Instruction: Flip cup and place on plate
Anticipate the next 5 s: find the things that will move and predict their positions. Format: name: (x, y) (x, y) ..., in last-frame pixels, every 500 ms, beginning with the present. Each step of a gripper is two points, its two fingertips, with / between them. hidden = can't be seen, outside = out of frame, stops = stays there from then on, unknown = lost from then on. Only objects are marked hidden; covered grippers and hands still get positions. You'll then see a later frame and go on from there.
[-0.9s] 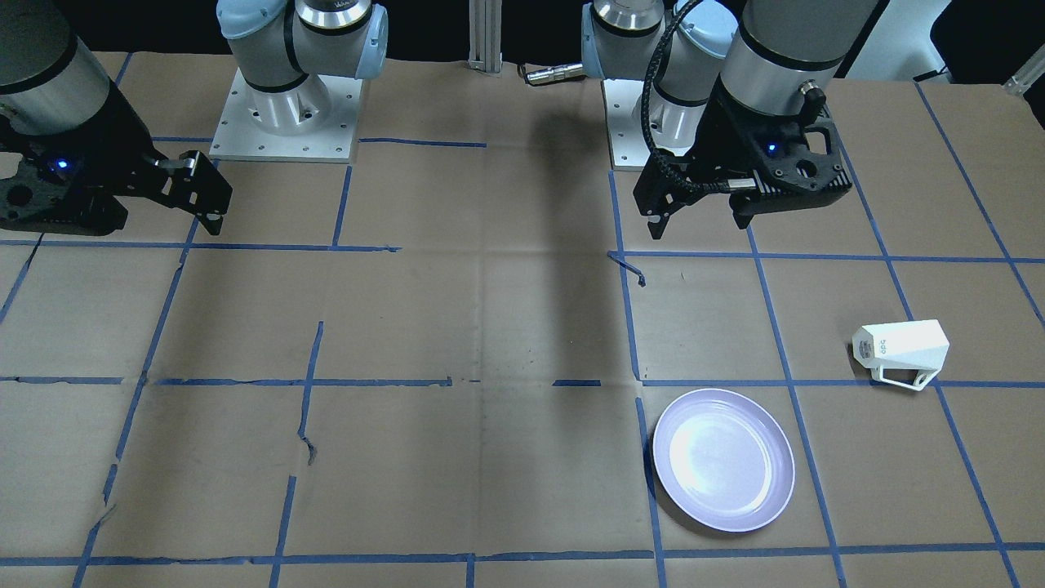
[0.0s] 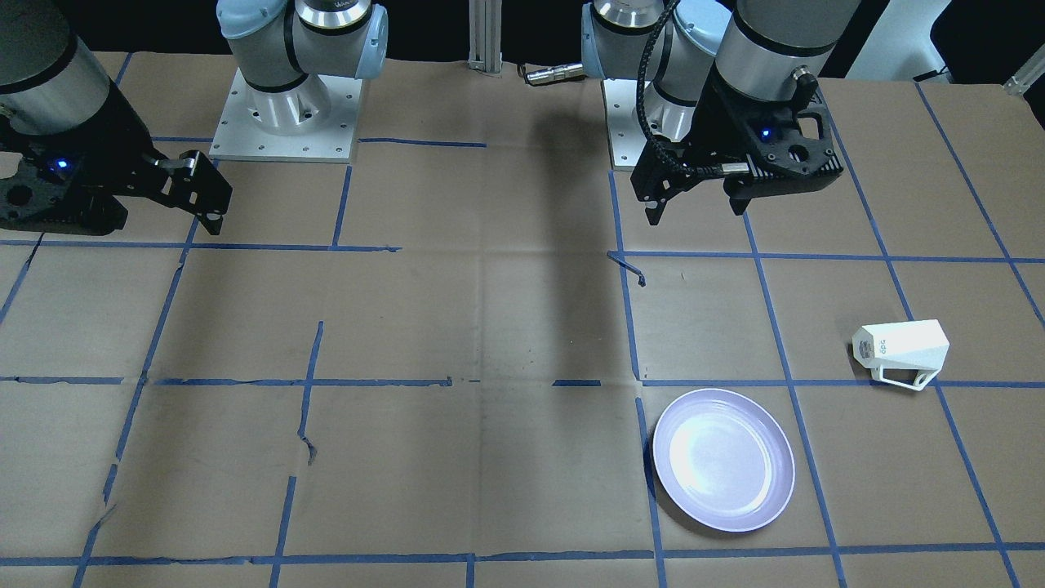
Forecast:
white faceted cup: (901, 350) (901, 350) (901, 350) (901, 350) (901, 350) (901, 350) (901, 351) (901, 353) (902, 354) (904, 354) (928, 333)
robot's left gripper: (732, 212)/(656, 220) (841, 235)/(765, 243) (1042, 254)/(972, 250) outside outside (1005, 328)/(1006, 302) (947, 347)/(958, 314) (919, 353)/(935, 320) (919, 357)/(934, 334) (924, 348)/(926, 345) (977, 330)/(979, 329)

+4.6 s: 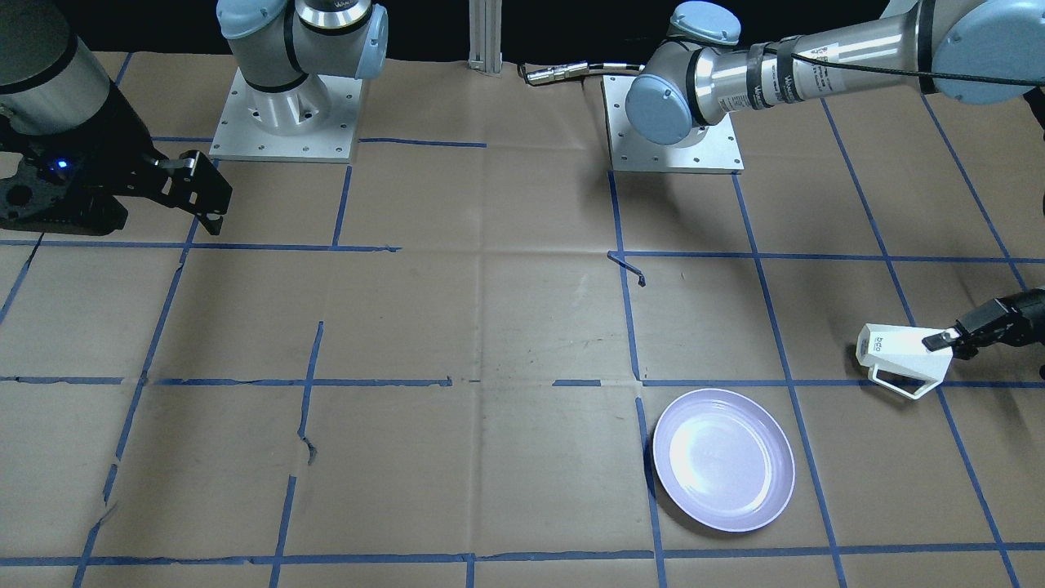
white faceted cup: (905, 354) (937, 324) (969, 294) (966, 281) (860, 320) (802, 365) (786, 415) (770, 458) (752, 450) (741, 444) (740, 441)
robot's left gripper: (930, 347)/(932, 346) (1003, 315)/(1005, 313) outside (988, 284)/(988, 284) (831, 331)/(827, 332) (769, 376)/(765, 376) (767, 427)/(763, 427) (738, 459)/(735, 460) (726, 455)/(712, 457) (759, 422)/(703, 433) (768, 312)/(697, 321)

